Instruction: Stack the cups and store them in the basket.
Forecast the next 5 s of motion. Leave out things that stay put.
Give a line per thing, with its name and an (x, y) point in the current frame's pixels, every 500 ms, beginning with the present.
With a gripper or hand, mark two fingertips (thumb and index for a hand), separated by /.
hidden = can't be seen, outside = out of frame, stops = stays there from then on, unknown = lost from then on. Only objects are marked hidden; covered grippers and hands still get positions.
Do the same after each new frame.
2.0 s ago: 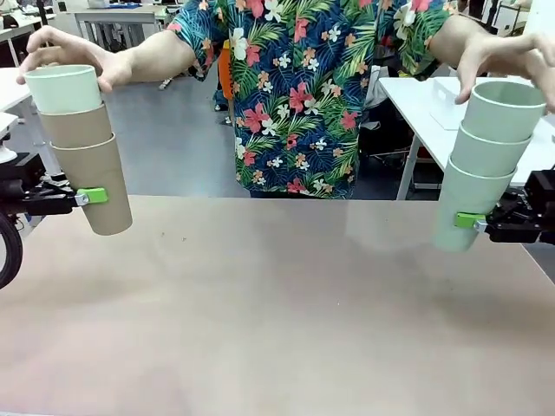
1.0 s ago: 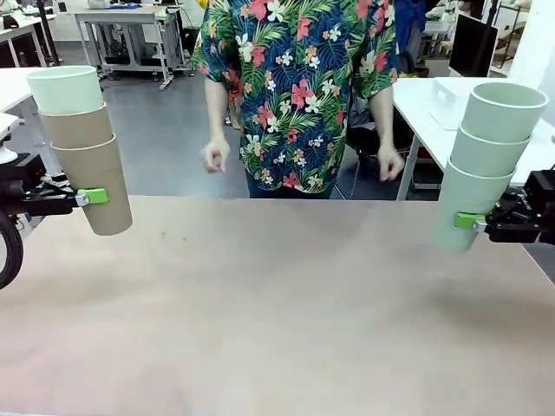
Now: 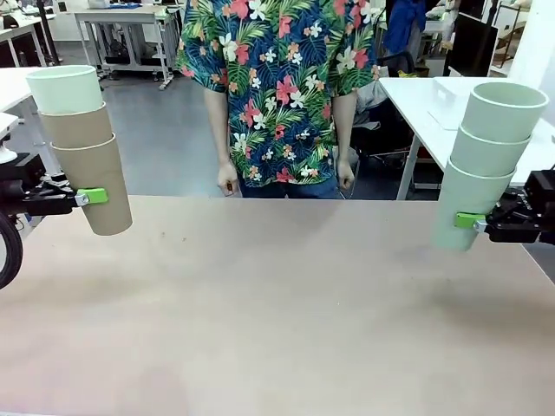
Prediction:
hand on the left: (235, 192)/(228, 194) (227, 196)/(219, 198) (233, 196)/(226, 198) (251, 196)/(244, 200) (269, 196)/(262, 201) (305, 186)/(298, 191) (356, 168)/(349, 172) (417, 143)/(412, 149) (490, 109)/(489, 115) (530, 83)/(545, 88) (527, 86)/(538, 92)
hand on the right: (341, 185)/(346, 188) (336, 176)/(339, 179) (333, 182)/(336, 185) outside outside outside outside outside outside (442, 80)/(441, 94) (437, 80)/(435, 90)

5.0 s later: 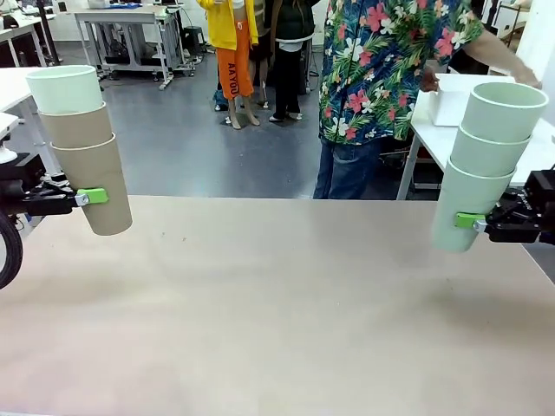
white plastic basket: (479, 99) (462, 80) (451, 68) (448, 68) (434, 81) (381, 114) (324, 143) (292, 198) (281, 233) stops
hand on the left: (527, 86)/(538, 92) (512, 69)/(510, 80) (480, 62)/(474, 71) (468, 60)/(463, 69) (439, 72)/(431, 81) (335, 91)/(334, 102) (248, 107)/(243, 118) (206, 153)/(196, 165) (190, 187)/(181, 198) stops
hand on the right: (437, 80)/(435, 90) outside (428, 38)/(436, 39) (427, 38)/(436, 39) (428, 46)/(439, 49) (418, 73)/(428, 78) (392, 106)/(402, 113) (382, 164)/(391, 172) (379, 198)/(388, 207) (382, 202)/(390, 210) (384, 200)/(392, 209)

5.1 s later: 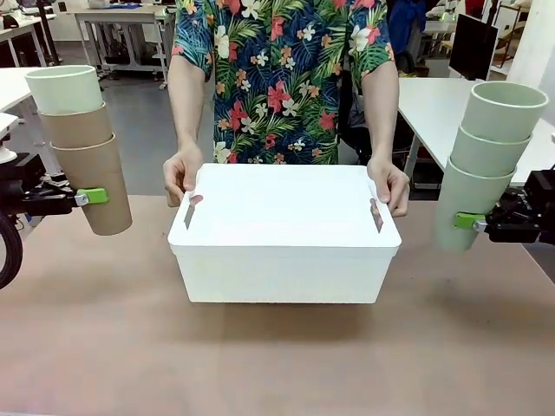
stack of brown and green cups: (83, 149) (83, 149) (83, 149) (83, 149) (77, 127) (117, 115) (188, 132) (242, 165) (265, 185) (279, 210) (287, 224)
hand on the left: (189, 188)/(183, 199) (191, 190)/(184, 201) (187, 203)/(180, 214) (186, 211)/(179, 221) (185, 212)/(179, 222) (183, 212)/(177, 222) (182, 211)/(176, 221) (183, 212)/(177, 222) (185, 213)/(178, 223) stops
hand on the right: (384, 200)/(392, 209) (386, 202)/(393, 211) (383, 185)/(392, 198) (382, 185)/(390, 198) (380, 185)/(389, 200) (379, 184)/(387, 199) (376, 183)/(384, 198) (374, 184)/(382, 199) (376, 183)/(384, 198) stops
robot's left gripper: (108, 195)/(120, 175) (108, 195)/(120, 175) (108, 195)/(120, 175) (108, 195)/(120, 175) (104, 183)/(116, 164) (116, 157)/(127, 138) (182, 187)/(187, 164) (229, 210)/(230, 186) (251, 224)/(249, 200) (263, 249)/(259, 224) (272, 259)/(268, 233)

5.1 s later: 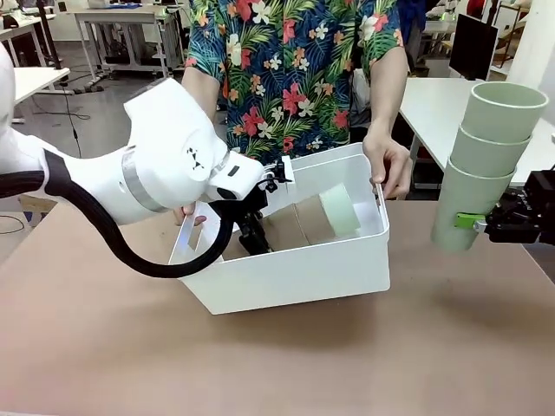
stack of brown and green cups: (289, 227) (292, 234) (285, 248) (274, 263) (271, 268) (267, 252) (268, 254) (269, 257) (277, 258) (302, 265) (305, 266)
stack of green cups: (484, 165) (484, 165) (484, 165) (484, 165) (484, 165) (484, 165) (484, 165) (484, 165) (484, 165) (484, 165) (483, 151)
hand on the left: (189, 212)/(183, 223) (191, 215)/(184, 225) (193, 217)/(186, 227) (194, 220)/(187, 230) (191, 215)/(185, 225) (179, 181)/(172, 192) (180, 183)/(173, 194) (181, 185)/(174, 196) (186, 165)/(180, 178) (194, 152)/(188, 167) (197, 152)/(191, 168)
hand on the right: (378, 181)/(386, 196) (382, 182)/(389, 196) (382, 188)/(390, 202) (382, 195)/(390, 209) (382, 192)/(389, 205) (385, 190)/(393, 203) (386, 192)/(393, 205) (387, 194)/(394, 206) (385, 212)/(391, 222) (385, 224)/(390, 234) (390, 225)/(394, 235)
robot's left gripper: (274, 261)/(270, 234) (276, 266)/(273, 239) (278, 265)/(275, 234) (268, 246)/(266, 217) (211, 179)/(218, 153) (68, 128)/(91, 107) (35, 133)/(61, 112) stops

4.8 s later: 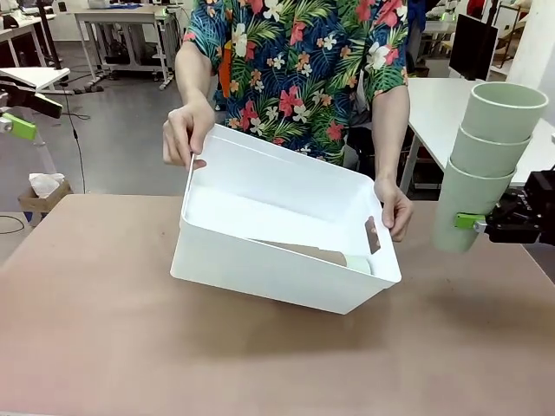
stack of green cups: (484, 165) (482, 130) (403, 84) (327, 115) (301, 150) (288, 175) (287, 193) (293, 202) (294, 206) (294, 211) (294, 219)
robot's right gripper: (443, 193)/(453, 218) (445, 166)/(451, 189) (395, 127)/(386, 145) (335, 150)/(324, 171) (320, 173)/(308, 196) (309, 192)/(298, 217) (313, 207)/(303, 232) (317, 216)/(307, 242) (313, 211)/(305, 237) stops

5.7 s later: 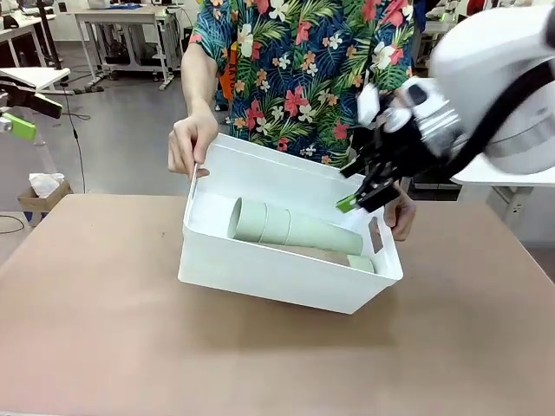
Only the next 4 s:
stack of brown and green cups: (308, 264) (317, 249) (325, 243) (325, 244) (321, 228) (316, 207) (312, 190) hidden hidden
stack of green cups: (294, 230) (303, 220) (310, 215) (310, 216) (307, 203) (304, 187) (301, 166) (296, 143) (304, 134)
white plastic basket: (288, 225) (289, 217) (295, 214) (295, 216) (292, 202) (289, 185) (287, 163) (285, 139) (297, 131)
hand on the left: (199, 161)/(192, 176) (191, 163)/(184, 177) (191, 166)/(185, 180) (192, 168)/(185, 182) (194, 155)/(188, 168) (198, 138)/(190, 150) (202, 118)/(195, 129) (206, 100)/(202, 112) (218, 98)/(219, 111)
hand on the right: (390, 224)/(395, 234) (396, 197)/(403, 208) (401, 183)/(409, 195) (400, 185)/(409, 197) (394, 172)/(402, 184) (387, 154)/(395, 166) (377, 133)/(385, 145) (362, 107)/(369, 118) (362, 92)/(370, 99)
robot's right gripper: (344, 175)/(340, 205) (426, 134)/(435, 164) (486, 140)/(501, 170) (487, 143)/(503, 174) stops

